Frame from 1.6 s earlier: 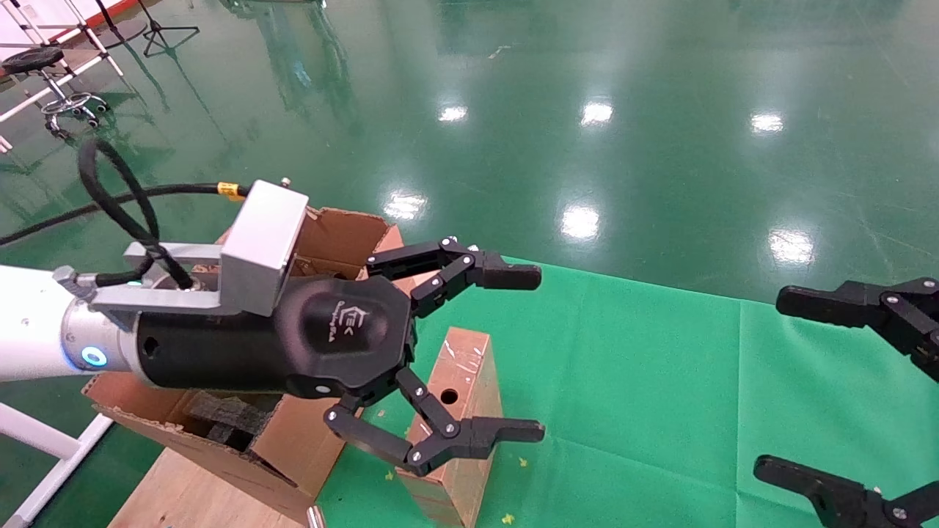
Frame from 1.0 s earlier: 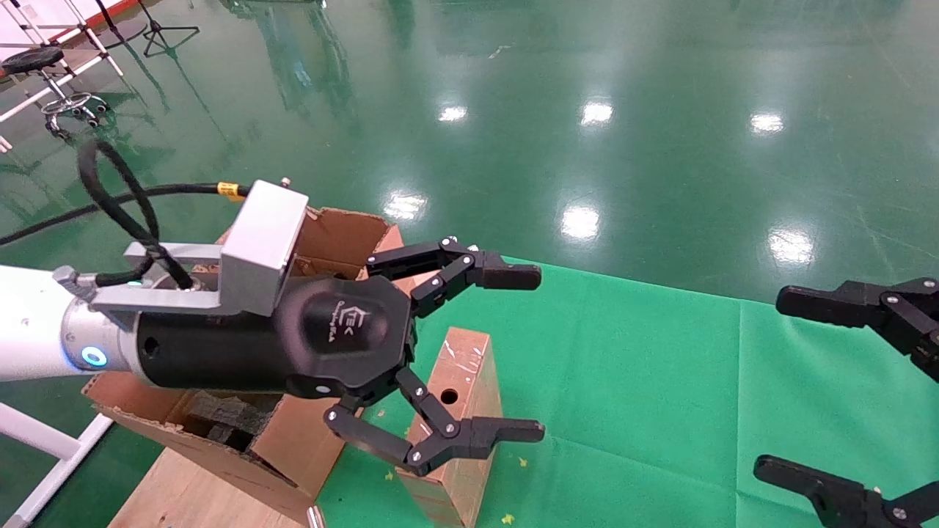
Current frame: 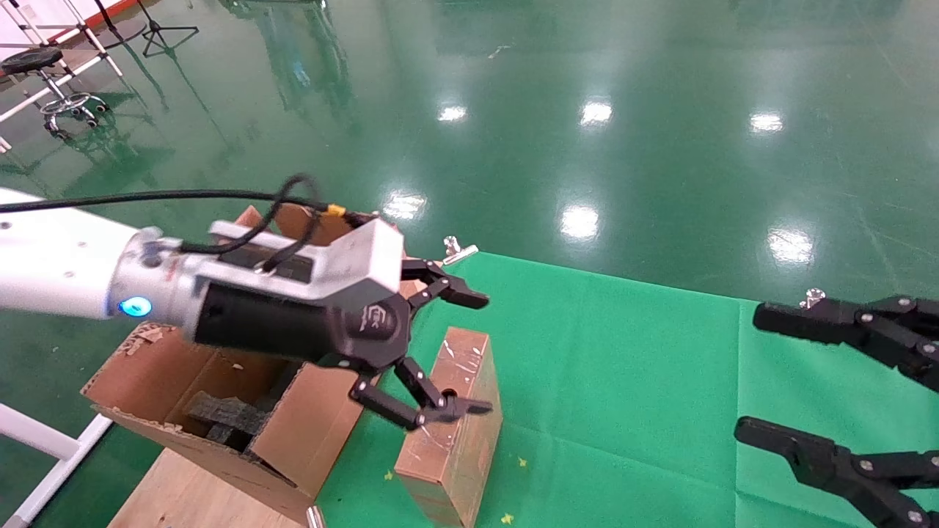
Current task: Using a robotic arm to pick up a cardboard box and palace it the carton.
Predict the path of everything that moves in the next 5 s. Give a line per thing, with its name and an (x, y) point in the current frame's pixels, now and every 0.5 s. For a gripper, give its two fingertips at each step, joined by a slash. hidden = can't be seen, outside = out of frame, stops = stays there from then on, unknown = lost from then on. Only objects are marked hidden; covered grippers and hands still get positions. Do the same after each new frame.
small taped cardboard box: (450, 427) (450, 427) (450, 427) (450, 427) (450, 427) (451, 427) (451, 427) (424, 357) (357, 177) (220, 246) (200, 301)
robot's left gripper: (467, 405)/(471, 323) (478, 369)/(457, 312) (477, 395)/(441, 350) (481, 413)/(442, 368) (483, 428)/(445, 380) (483, 430)/(446, 383) (482, 425)/(452, 387) (453, 351)/(438, 332) (321, 183)/(307, 169) (225, 251)/(213, 239) (212, 282)/(200, 272)
robot's right gripper: (882, 497)/(899, 369) (866, 452)/(875, 395) (864, 429)/(867, 414) (865, 425)/(866, 417) (865, 425)/(866, 417) (865, 431)/(868, 411) (869, 464)/(881, 386) (890, 509)/(908, 363) outside/(923, 355) stops

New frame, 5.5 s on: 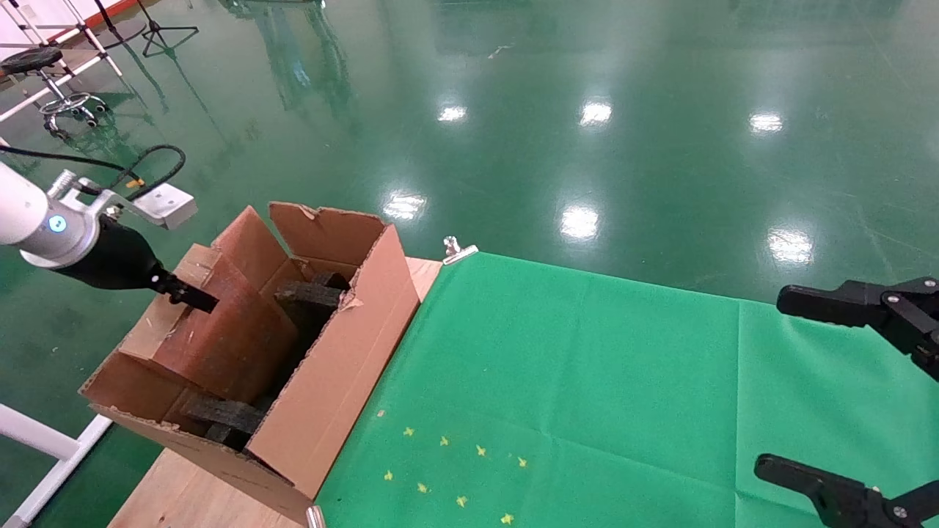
small taped cardboard box: (208, 326) (215, 337) (219, 343) (240, 353) (274, 371) stops
robot's left gripper: (205, 301)/(193, 293) (210, 327)/(199, 320) (213, 340)/(200, 332) (218, 341)/(195, 327) (271, 306)/(241, 281) (299, 312)/(272, 276) (346, 327)/(326, 286) (420, 354)/(408, 300) (475, 382)/(470, 310) (511, 414)/(513, 313) (514, 446)/(522, 308)

